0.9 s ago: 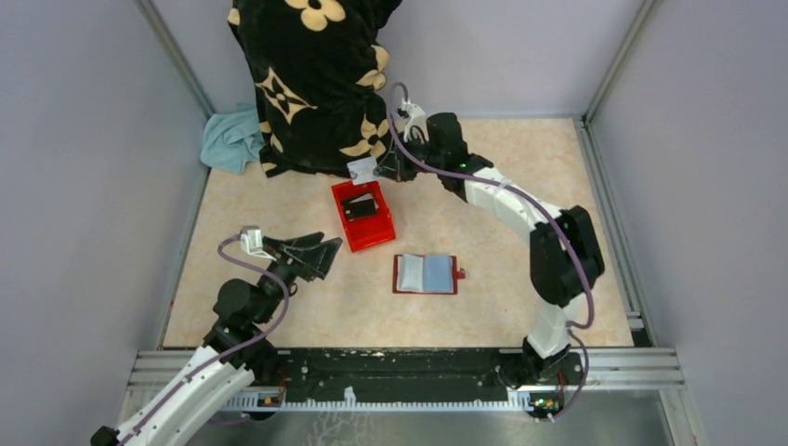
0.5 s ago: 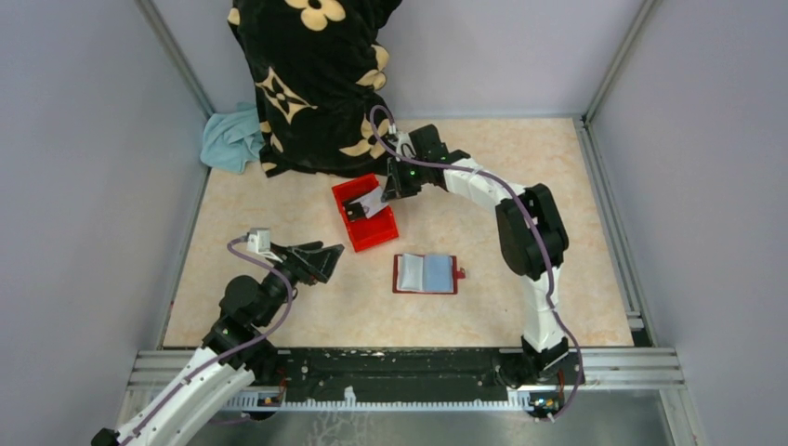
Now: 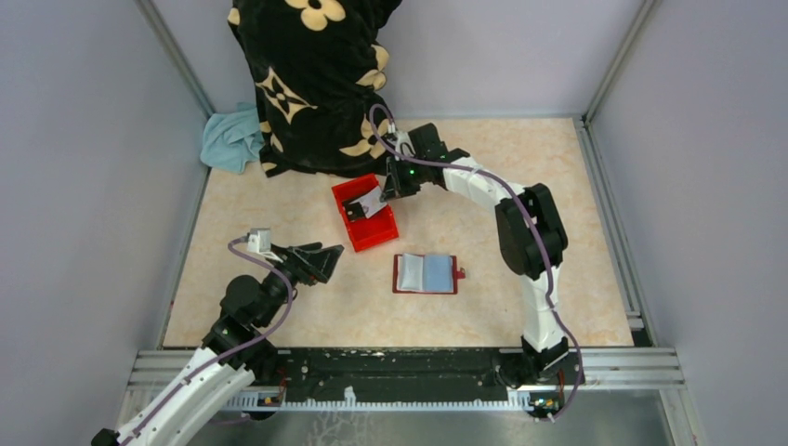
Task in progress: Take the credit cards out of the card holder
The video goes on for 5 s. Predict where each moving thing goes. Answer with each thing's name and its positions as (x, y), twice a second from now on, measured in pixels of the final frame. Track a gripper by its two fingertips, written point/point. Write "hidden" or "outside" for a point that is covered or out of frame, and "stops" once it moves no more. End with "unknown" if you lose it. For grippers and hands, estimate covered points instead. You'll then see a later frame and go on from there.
robot's left gripper: (321, 243)/(340, 245) (320, 245)/(340, 247) (318, 247)/(338, 249) (318, 247)/(339, 249) (317, 247)/(338, 249) (317, 249)/(339, 250) (319, 251)/(341, 251) (319, 252)/(341, 253) (337, 258)/(355, 260) (353, 259)/(375, 262) (365, 263)/(383, 267)
robot's right gripper: (380, 201)/(381, 201) (366, 194)/(367, 193) (365, 199)/(365, 199) (359, 187)/(363, 186) (361, 180)/(366, 179) (368, 218)/(369, 218) (373, 229)/(374, 229) (363, 209)/(364, 209) (398, 214)/(403, 212) (433, 236)/(448, 233) (425, 263)/(445, 258)

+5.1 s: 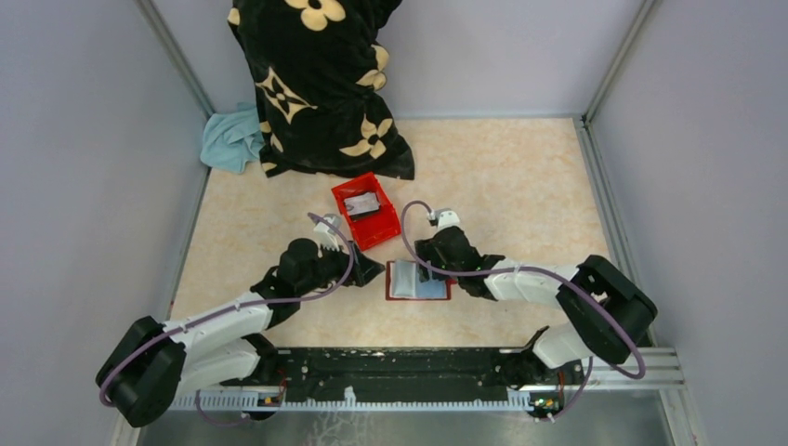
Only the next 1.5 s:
red card holder: (419, 281) (414, 284) (409, 287) (405, 290)
robot's right gripper: (418, 267)/(443, 261) (412, 283)/(442, 274) (418, 277)/(424, 276) (406, 275)/(431, 271)

